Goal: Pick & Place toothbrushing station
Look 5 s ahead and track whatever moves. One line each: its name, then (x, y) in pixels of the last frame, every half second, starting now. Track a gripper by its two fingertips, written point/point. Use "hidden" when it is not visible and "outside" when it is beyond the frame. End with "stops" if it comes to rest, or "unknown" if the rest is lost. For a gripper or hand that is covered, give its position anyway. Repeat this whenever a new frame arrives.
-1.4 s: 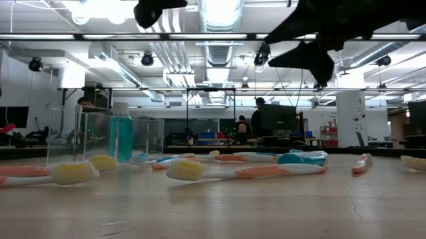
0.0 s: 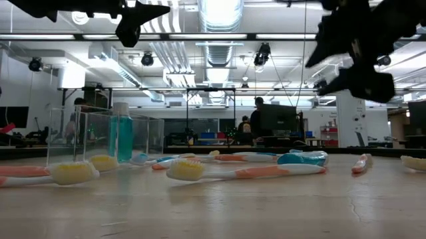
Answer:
robot's left gripper: (168, 8)/outside (168, 9)/outside (168, 10)/outside (167, 15)/outside (167, 15)/outside (167, 17)/(165, 2) (167, 19)/(166, 4) stops
robot's right gripper: (308, 73)/(320, 98) (282, 71)/(303, 96) (242, 15)/(259, 46) (261, 29)/(274, 62) (321, 96)/(309, 100) (333, 145)/(318, 140) (316, 152)/(307, 146) (289, 150)/(285, 146) (282, 141)/(284, 139) (269, 108)/(277, 113) (302, 119)/(313, 129)

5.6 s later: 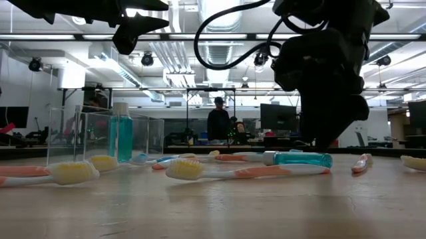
small blue mouthwash bottle: (298, 159) (298, 159) (297, 159) (296, 157) (289, 139) (262, 77) (246, 49) (229, 21) (215, 9) (210, 14) (210, 14)
robot's left gripper: (166, 22)/(166, 7) (166, 22)/(166, 7) (166, 23)/(166, 8) (166, 23)/(166, 8) (166, 23)/(166, 8) (167, 20)/(167, 3) (164, 11)/outside (167, 8)/outside outside (199, 5)/outside (194, 14)/outside
robot's right gripper: (306, 142)/(318, 151) (307, 151)/(319, 159) (311, 170)/(323, 174) (321, 172)/(326, 173) (305, 147)/(310, 150) (269, 62)/(272, 70) (255, 27)/(256, 39) (238, 25)/(239, 37) (225, 16)/(226, 28) (222, 23)/(224, 34) (221, 26)/(223, 37)

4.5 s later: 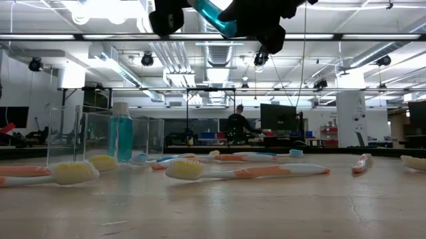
small blue mouthwash bottle: (210, 14) (210, 14) (209, 14) (209, 14) (209, 14) (209, 14) (207, 15) (201, 23) (166, 54) (131, 74) (118, 92)
robot's left gripper: (199, 5)/outside (194, 14)/outside (195, 14)/outside (199, 13)/outside (199, 10)/outside (198, 11)/outside (196, 12)/outside (194, 15)/(194, 1) (162, 47)/(163, 39) (125, 64)/(127, 60) (117, 74)/(120, 70)
robot's right gripper: (222, 23)/(224, 34) (221, 26)/(223, 37) (219, 23)/(221, 34) (219, 22)/(221, 33) (219, 23)/(221, 33) (218, 20)/(221, 35) (217, 14)/(222, 39) (217, 6)/(223, 38) (233, 28)/(240, 57) (242, 43)/(250, 69) (243, 52)/(252, 74)

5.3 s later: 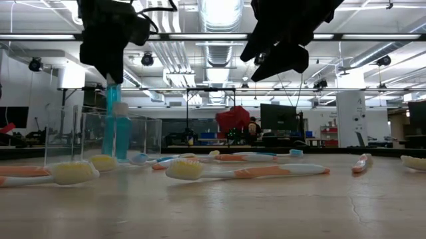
small blue mouthwash bottle: (113, 104) (107, 124) (104, 130) stops
robot's left gripper: (116, 86)/(119, 82) (111, 104)/(114, 101) (108, 109)/(111, 106) (109, 108)/(113, 105) (122, 96)/(126, 91) (131, 85)/(135, 79) (152, 60)/(156, 53) (173, 17)/(173, 10) outside (148, 10)/(147, 3) (137, 19)/(134, 13)
robot's right gripper: (244, 62)/(254, 80) (245, 67)/(254, 84) (244, 68)/(254, 84) (244, 68)/(254, 84) (245, 68)/(254, 84) (245, 68)/(254, 85) (247, 72)/(257, 87) (252, 77)/(262, 92) (262, 86)/(272, 98) (260, 70)/(272, 83) (288, 77)/(304, 87)

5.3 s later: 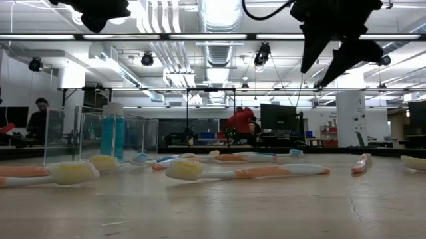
orange and white toothbrush: (362, 163) (362, 163) (362, 163) (362, 163) (362, 163) (362, 163) (362, 163) (361, 163) (360, 163) (360, 163) (296, 107)
robot's left gripper: (130, 12)/(128, 5) (129, 26)/(127, 18) (129, 24)/(127, 16) (129, 25)/(127, 17) (129, 25)/(127, 17) (129, 25)/(127, 17) (129, 25)/(127, 17) (129, 27)/(128, 18) (130, 27)/(128, 19) (129, 27)/(128, 19) (133, 22)/(133, 11)
robot's right gripper: (305, 73)/(324, 84) (311, 72)/(331, 86) (299, 68)/(319, 86) (301, 79)/(324, 95) (338, 105)/(370, 108) (372, 132)/(410, 130) (335, 143)/(368, 149) (338, 167)/(376, 173) (361, 171)/(382, 173) (356, 162)/(359, 163) (292, 104)/(293, 105)

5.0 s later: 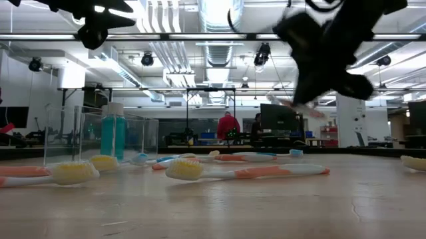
orange and white toothbrush: (296, 107) (242, 27) (240, 20) (234, 3) (234, 3) (234, 2) (234, 2) (234, 4) (233, 6) (233, 13) (234, 23)
robot's left gripper: (133, 22)/(133, 11) (148, 23)/(147, 10) (161, 13)/outside outside outside outside outside outside outside outside outside
robot's right gripper: (292, 104)/(293, 105) (241, 27)/(242, 29) (237, 17)/(238, 19) (233, 1)/(233, 3) (233, 0)/(233, 2) outside/(233, 2) outside/(233, 2) (233, 1)/(233, 3) outside/(233, 6) outside/(234, 12) outside/(234, 18)

